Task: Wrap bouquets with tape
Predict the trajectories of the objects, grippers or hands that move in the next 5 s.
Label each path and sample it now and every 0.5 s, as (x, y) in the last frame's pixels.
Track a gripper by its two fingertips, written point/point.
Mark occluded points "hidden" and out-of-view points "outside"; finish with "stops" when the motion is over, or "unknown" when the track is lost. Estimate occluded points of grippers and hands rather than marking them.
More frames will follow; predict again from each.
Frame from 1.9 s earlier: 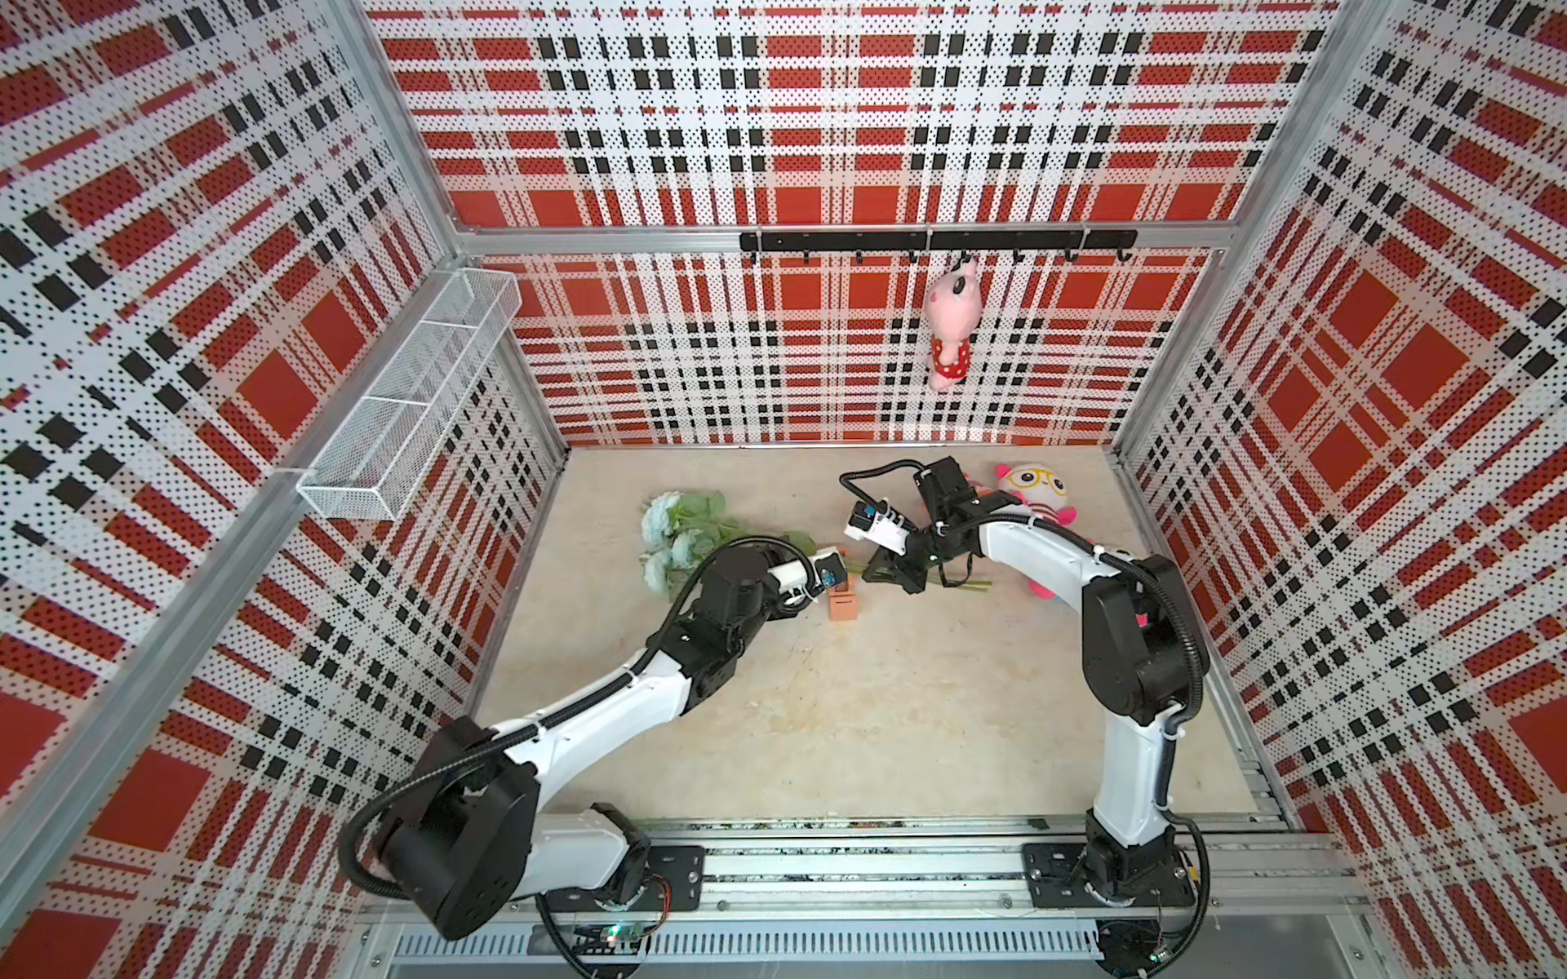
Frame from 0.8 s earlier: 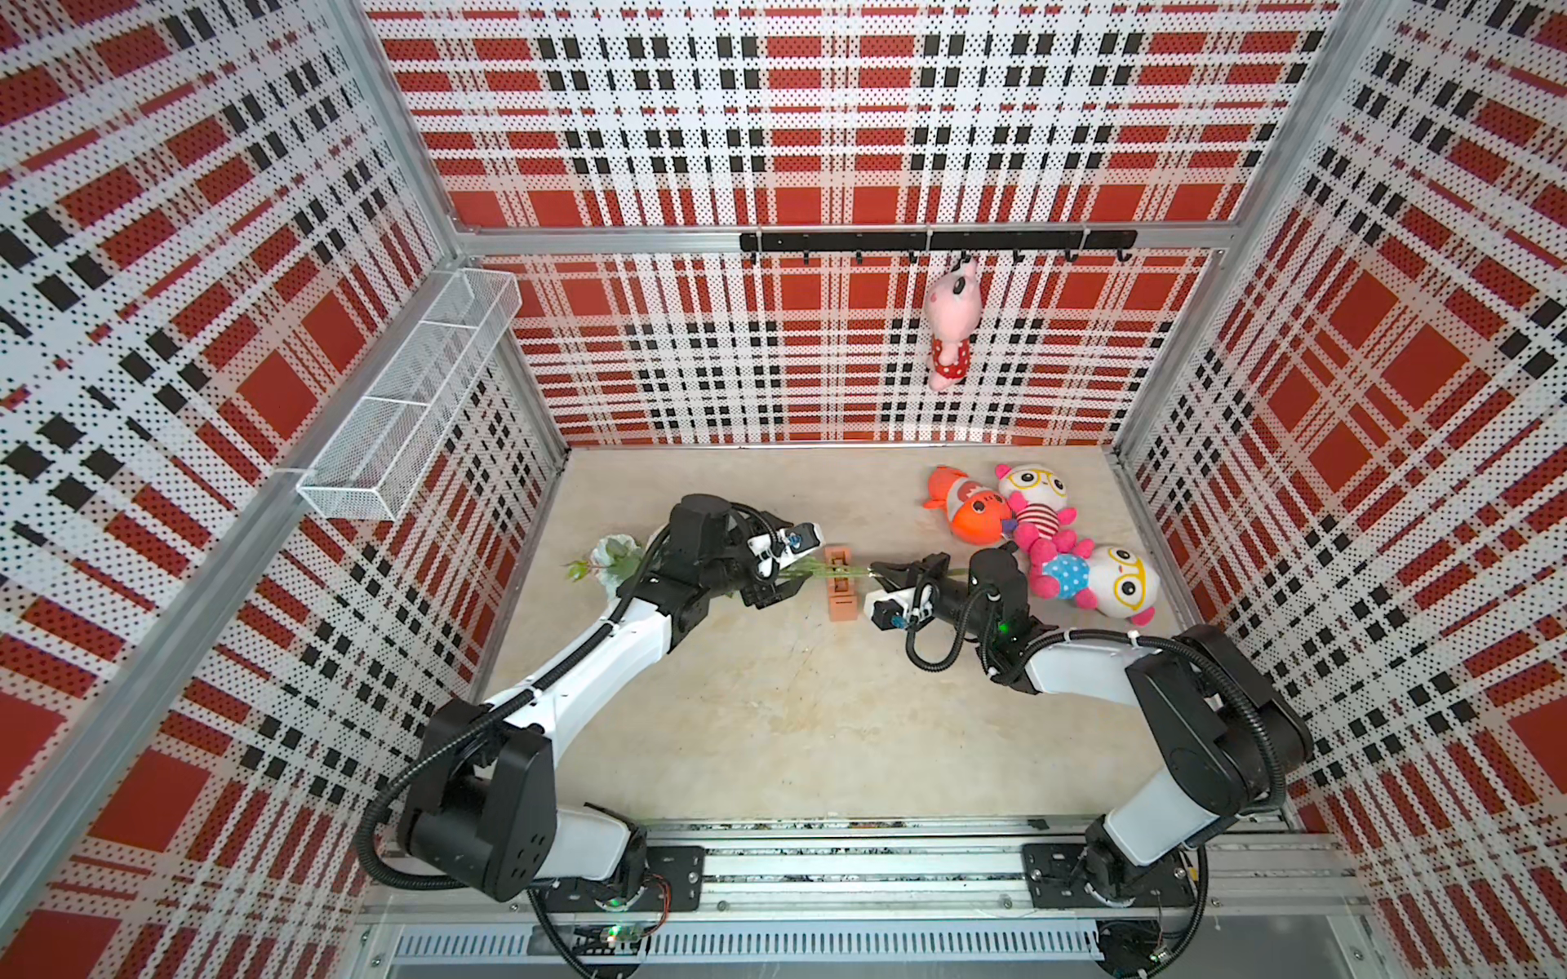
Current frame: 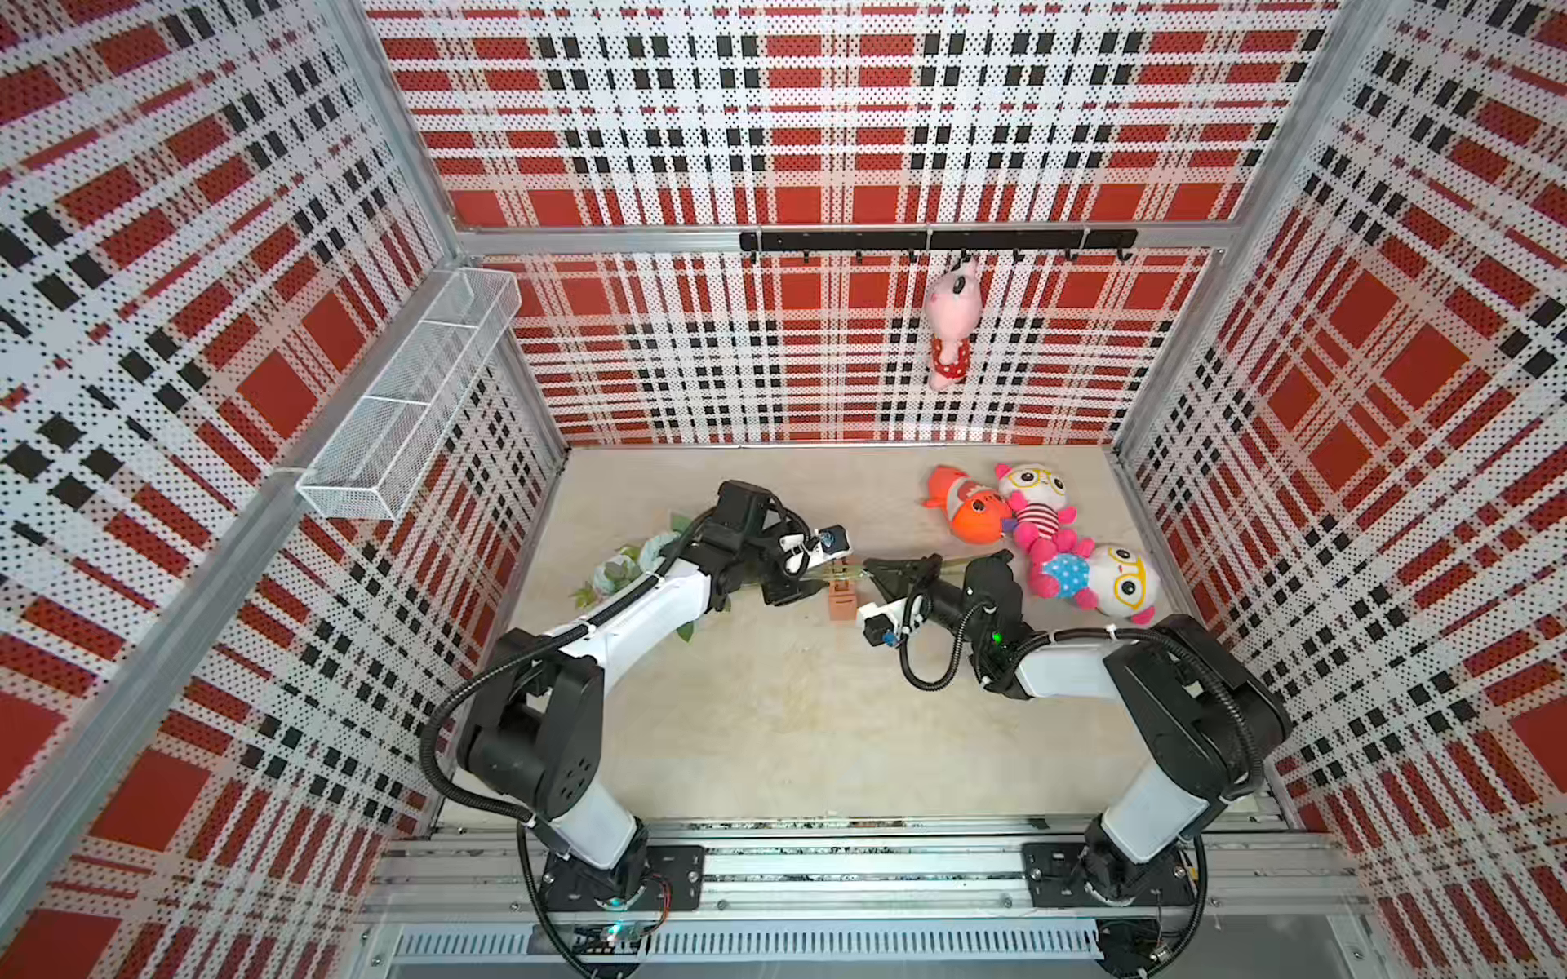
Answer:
robot's left gripper: (817, 546)/(825, 585) (820, 578)/(820, 584) (814, 565)/(816, 572) (813, 564)/(815, 571) (815, 554)/(817, 561) (808, 549)/(811, 562) (749, 495)/(773, 528) (788, 501)/(806, 550) (816, 534)/(823, 577) stops
robot's right gripper: (865, 567)/(865, 563) (864, 569)/(864, 565) (865, 604)/(877, 549) (876, 541)/(900, 496) (871, 567)/(883, 540) (868, 571)/(869, 568) (865, 570)/(865, 566) (873, 572)/(873, 568) (873, 566)/(873, 562) (867, 564)/(867, 561) (865, 549)/(865, 546)

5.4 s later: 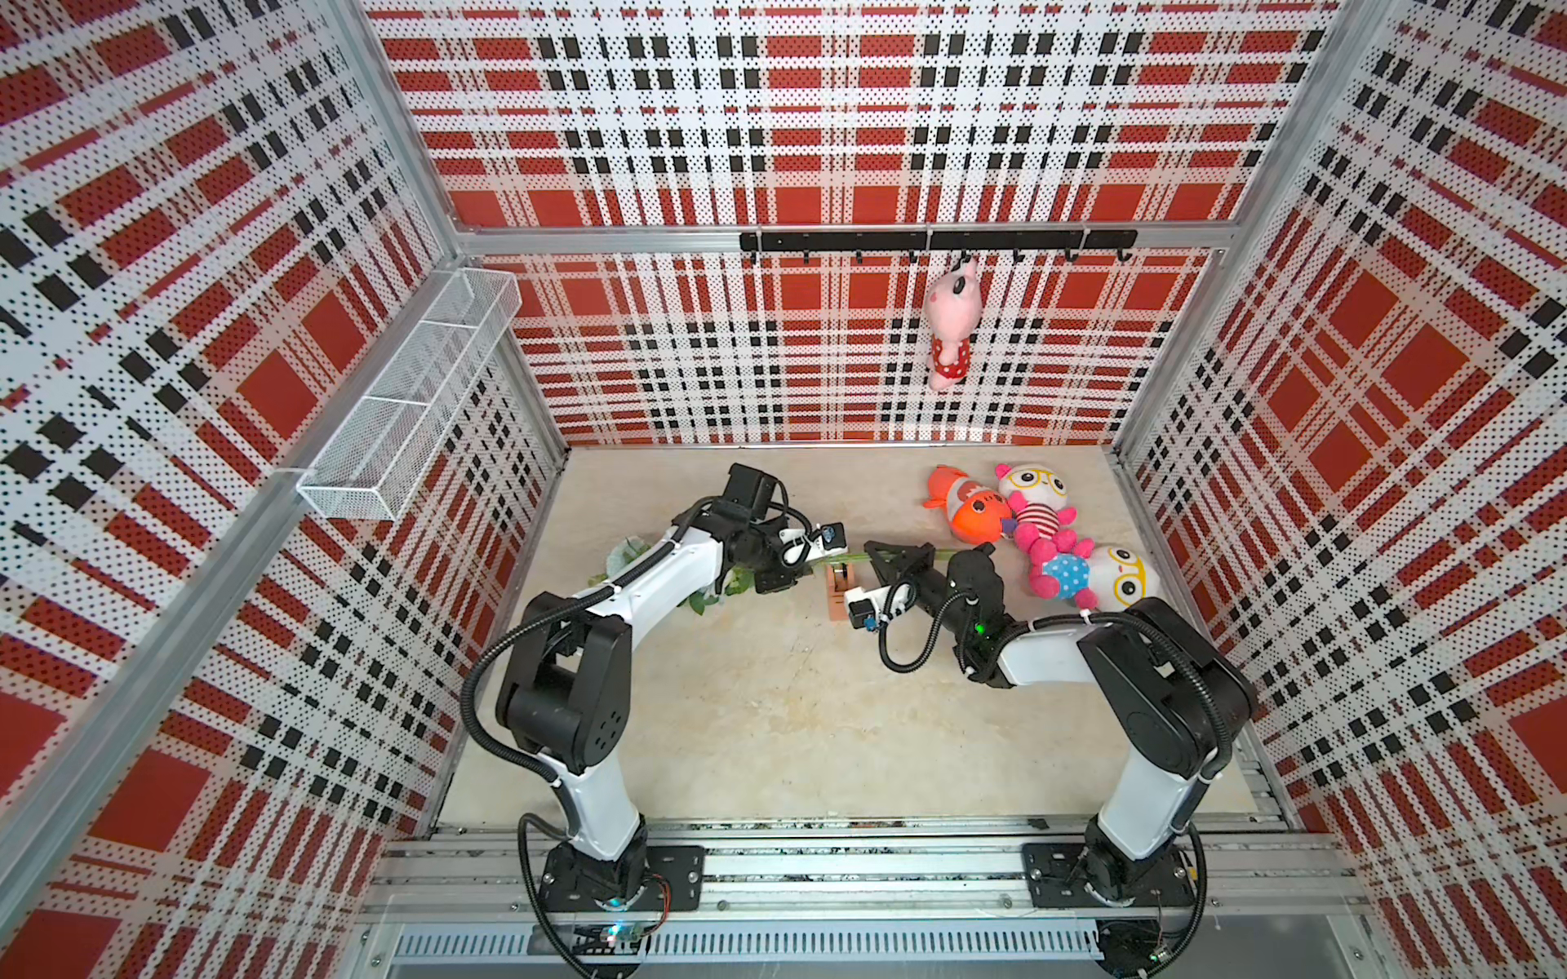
robot's left gripper: (808, 559)/(810, 573) (805, 559)/(806, 563) (808, 557)/(809, 561) (813, 539)/(813, 543) (811, 530)/(813, 547) (753, 474)/(778, 506) (805, 477)/(815, 525) (812, 540)/(815, 579) (806, 545)/(808, 562) (813, 543)/(814, 550) (815, 556)/(816, 562)
robot's right gripper: (866, 548)/(866, 545) (869, 590)/(879, 540) (897, 529)/(934, 481) (878, 556)/(893, 524) (876, 561)/(877, 558) (880, 557)/(881, 553) (882, 558)/(882, 553) (873, 538)/(874, 534) (869, 538)/(869, 535) (872, 579)/(876, 527) (911, 521)/(928, 474)

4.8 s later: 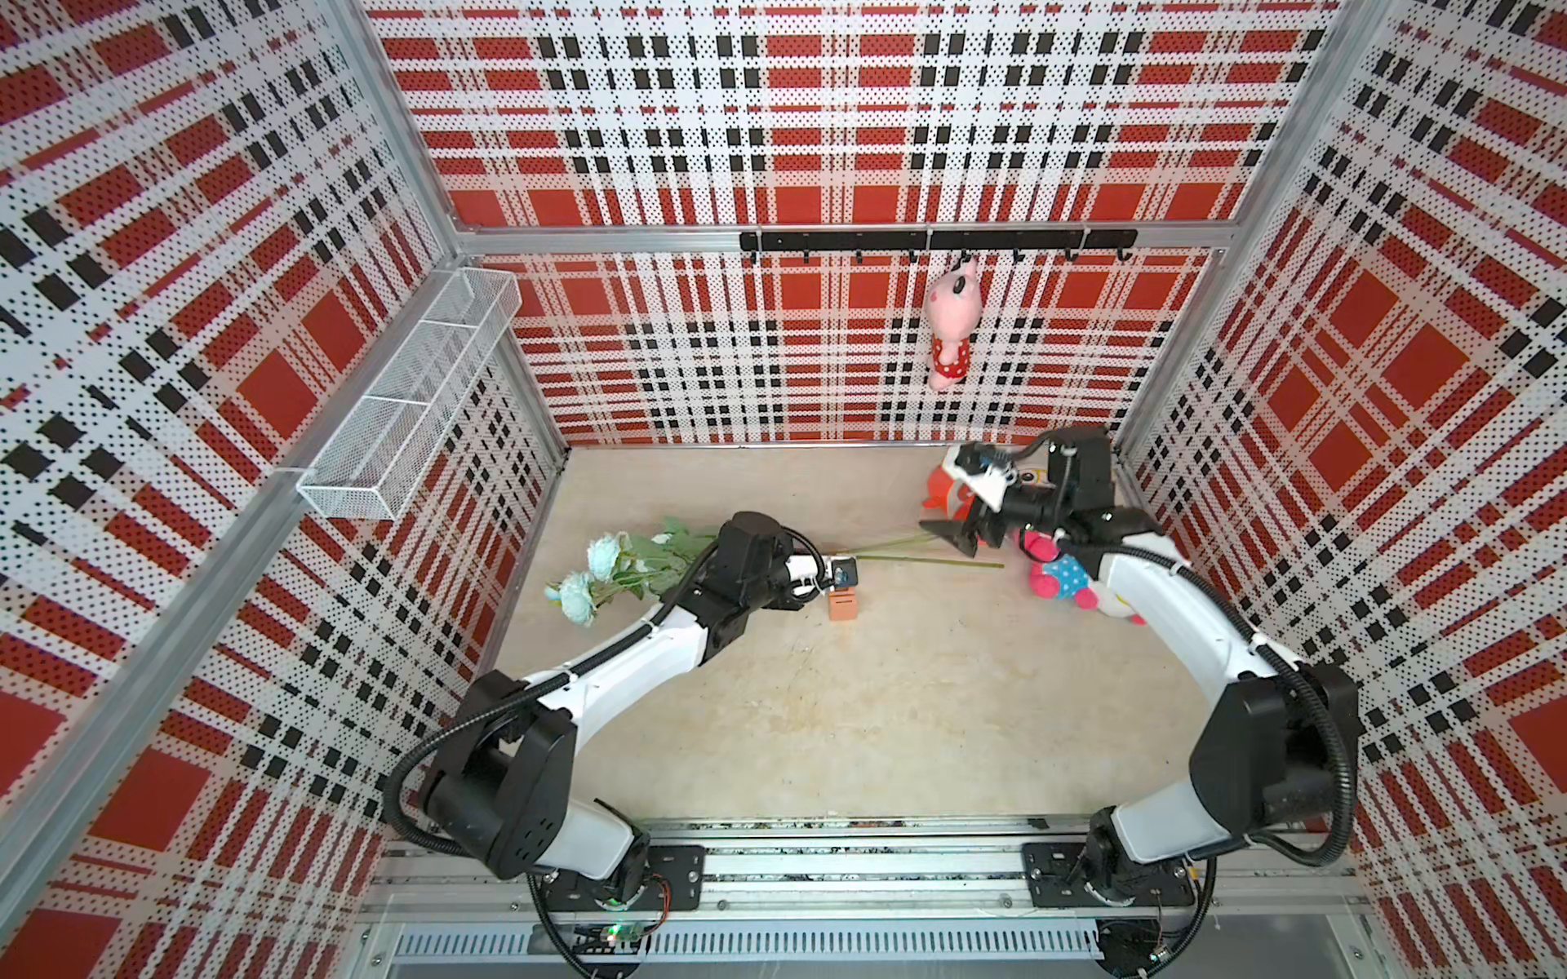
bouquet of pale blue flowers: (713, 560) (713, 556) (713, 554) (713, 553) (715, 548) (729, 527) (742, 526) (732, 545) stops
robot's left gripper: (812, 551)/(813, 557) (819, 540)/(820, 546) (821, 541)/(821, 546) (821, 539)/(821, 544) (816, 534)/(817, 539) (803, 501)/(817, 530) (743, 465)/(778, 504) (794, 496)/(805, 544) (818, 529)/(821, 563) (812, 553)/(813, 557) (815, 551)/(815, 556)
robot's right gripper: (919, 526)/(941, 469) (882, 549)/(896, 517) (878, 558)/(888, 531) (879, 549)/(888, 516) (875, 548)/(878, 535) (871, 544)/(872, 540) (874, 552)/(875, 548) (861, 550)/(862, 546) (855, 546)/(855, 543) (854, 547)/(854, 539) (892, 548)/(916, 484)

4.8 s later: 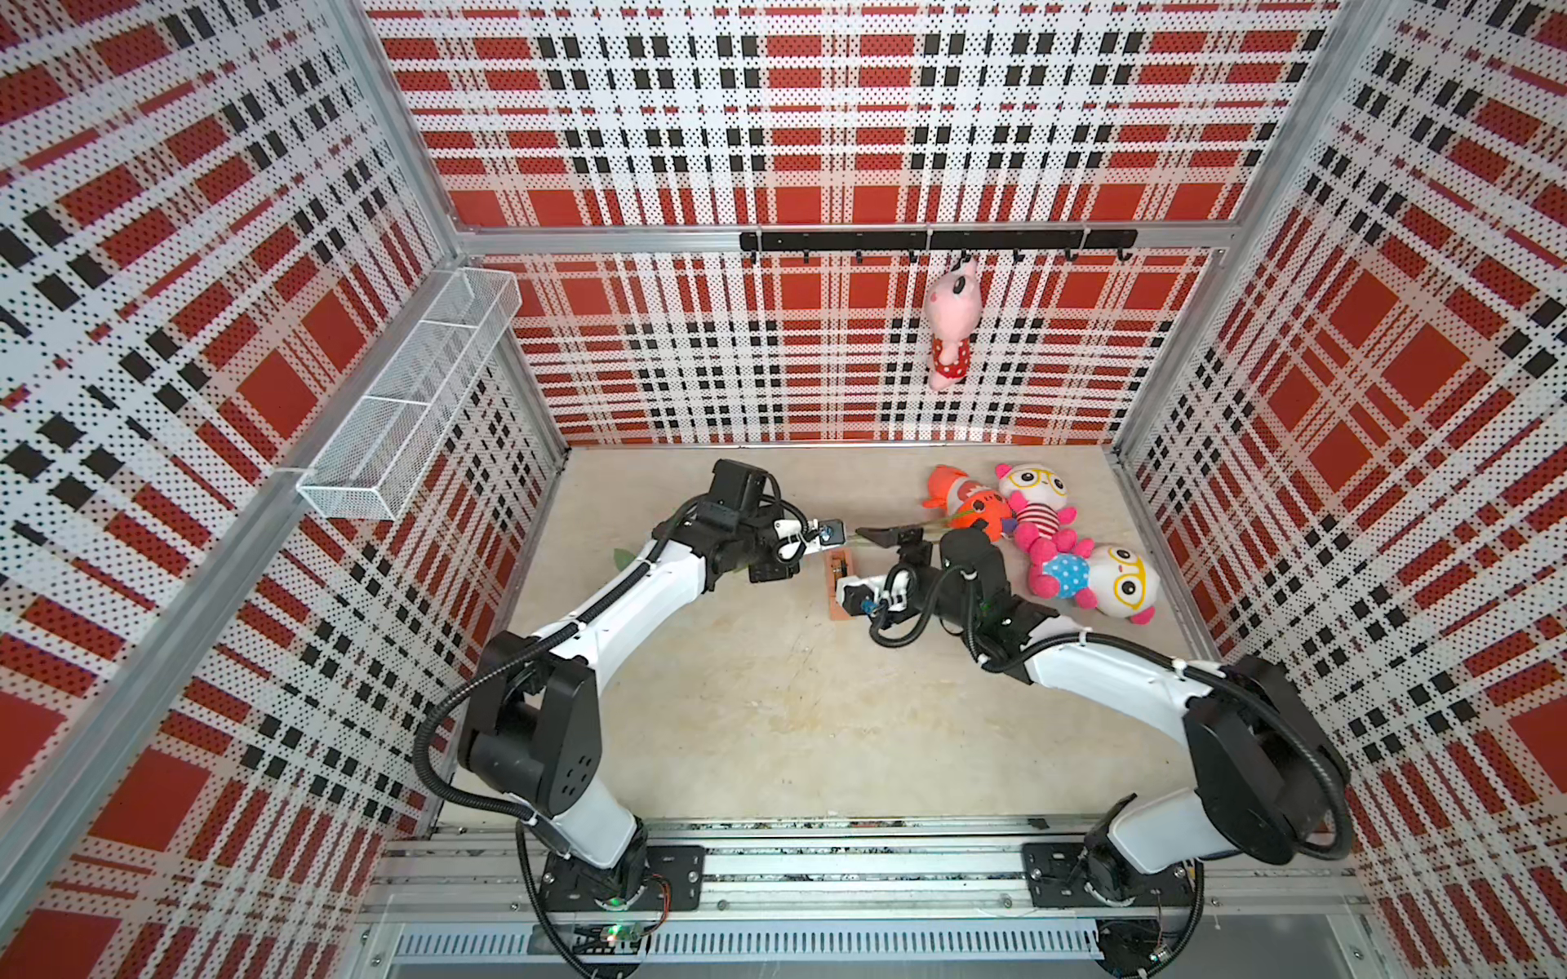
bouquet of pale blue flowers: (735, 546) (727, 554) (723, 546) (720, 546) (716, 547) (724, 532) (738, 510) (730, 534) stops
robot's left gripper: (808, 543)/(809, 549) (820, 545)/(820, 550) (815, 538)/(814, 543) (815, 534)/(815, 539) (816, 534)/(816, 538) (807, 527)/(809, 540) (761, 468)/(785, 498) (783, 442)/(802, 490) (822, 510)/(823, 547) (811, 534)/(811, 546) (808, 538)/(809, 542)
robot's right gripper: (856, 586)/(863, 529) (889, 526)/(913, 470) (873, 551)/(884, 518) (868, 556)/(876, 521) (868, 557)/(873, 533) (860, 547)/(861, 544) (874, 536)/(875, 533) (868, 547)/(868, 543) (873, 530)/(873, 527) (866, 527)/(866, 525) (877, 579)/(893, 517)

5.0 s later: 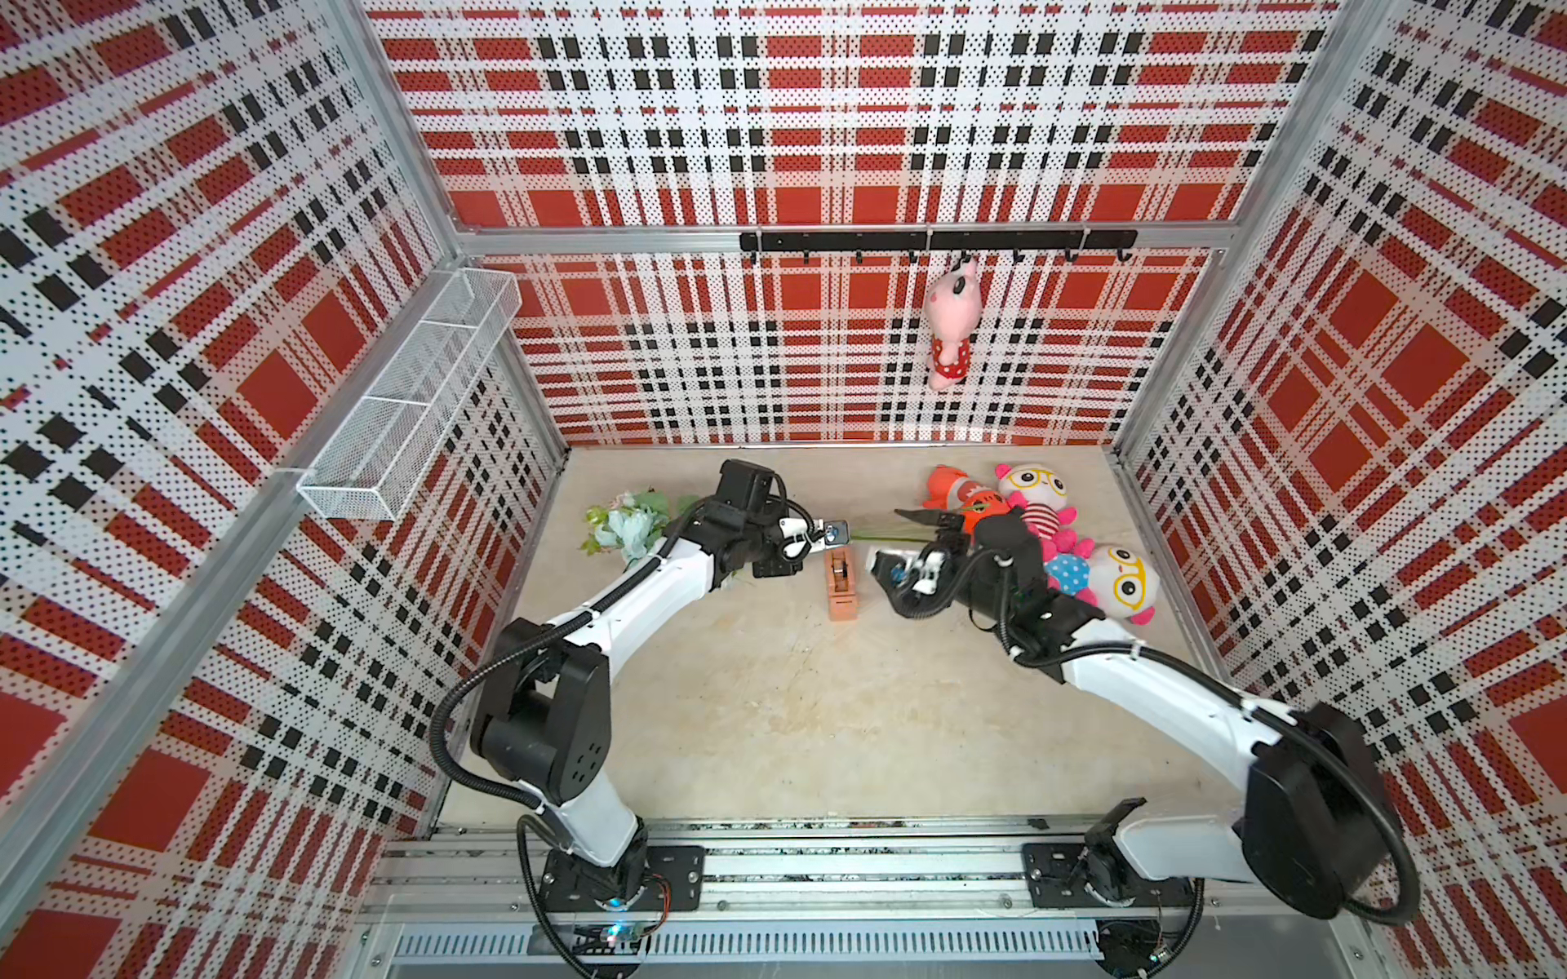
bouquet of pale blue flowers: (730, 531) (725, 551) (722, 548) (728, 544) (725, 541) (722, 538) (725, 538) (728, 528) (705, 573) (725, 636) (727, 646)
robot's left gripper: (809, 538)/(809, 542) (817, 548)/(818, 552) (815, 544)/(815, 547) (825, 548)/(825, 551) (821, 541)/(821, 545) (822, 540)/(822, 544) (813, 526)/(814, 542) (763, 470)/(782, 503) (812, 525)/(823, 565) (809, 607)/(819, 646) (807, 631)/(814, 659)
robot's right gripper: (881, 576)/(900, 512) (921, 523)/(952, 484) (879, 527)/(895, 484) (863, 556)/(870, 518) (881, 552)/(888, 507) (878, 564)/(881, 522) (868, 554)/(868, 552) (875, 550)/(876, 546) (863, 573)/(863, 569) (867, 630)/(867, 626) (864, 656)/(864, 652)

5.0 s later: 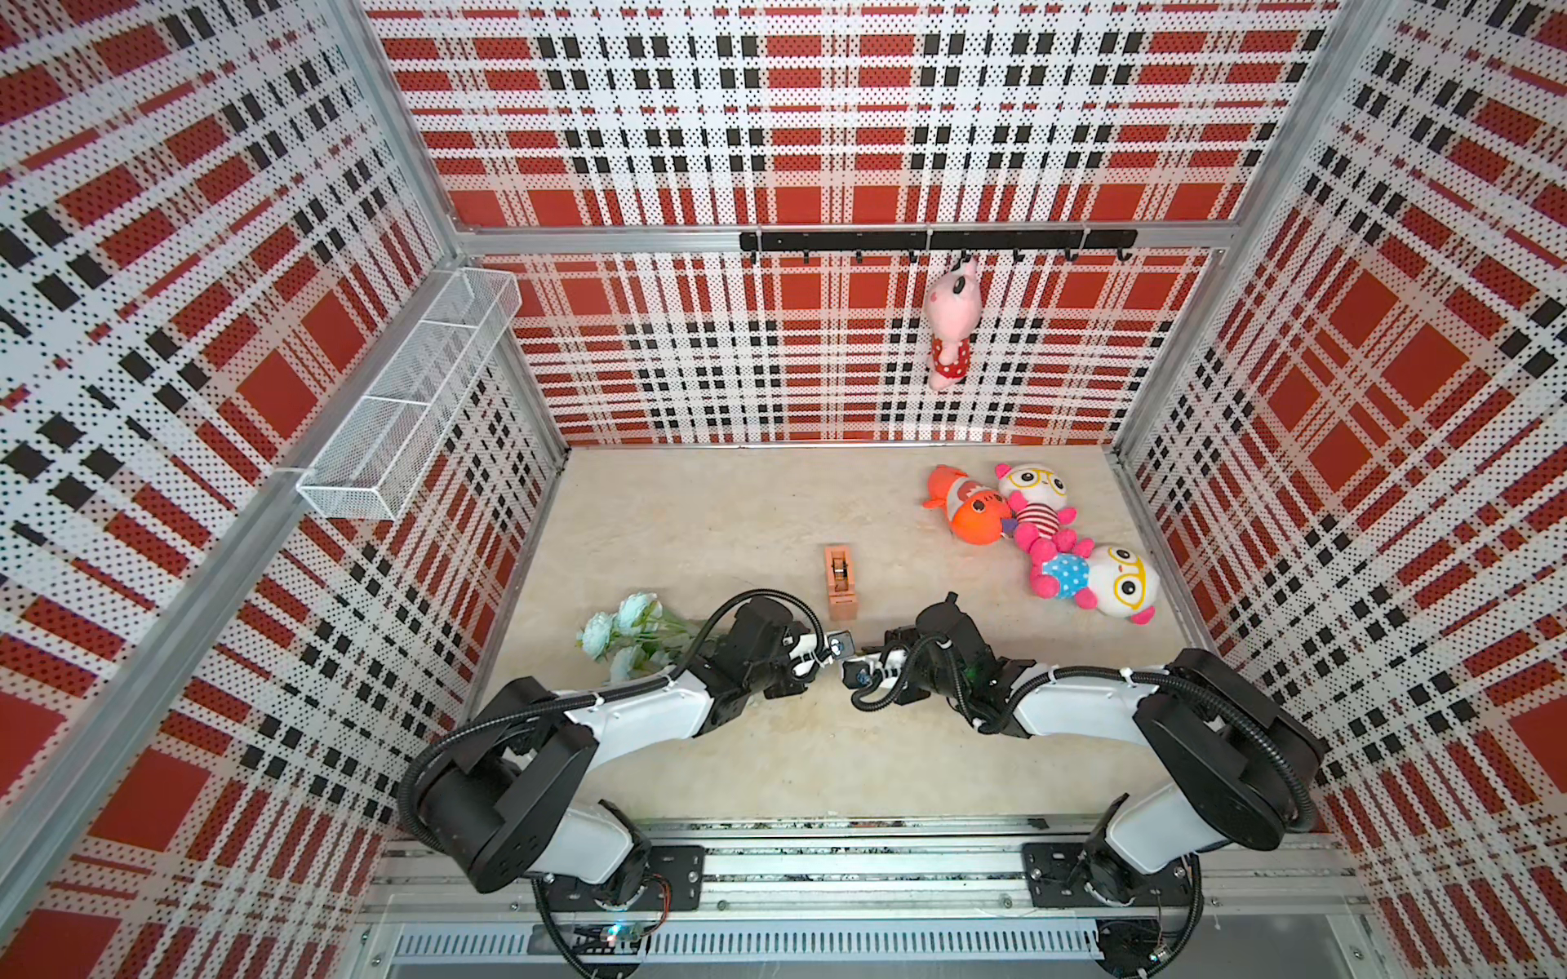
bouquet of pale blue flowers: (727, 646) (728, 658) (730, 668) (737, 678) (747, 688) stops
robot's left gripper: (807, 631)/(814, 659) (807, 649)/(809, 660) (816, 644)/(817, 650) (811, 656)/(813, 662) stops
robot's right gripper: (864, 656)/(864, 652) (865, 666)/(865, 654) (874, 675)/(879, 633) (881, 655)/(897, 605) (880, 597)/(907, 593) (842, 606)/(859, 612) (841, 611)/(855, 619) (848, 599)/(866, 606) (844, 613)/(862, 619) stops

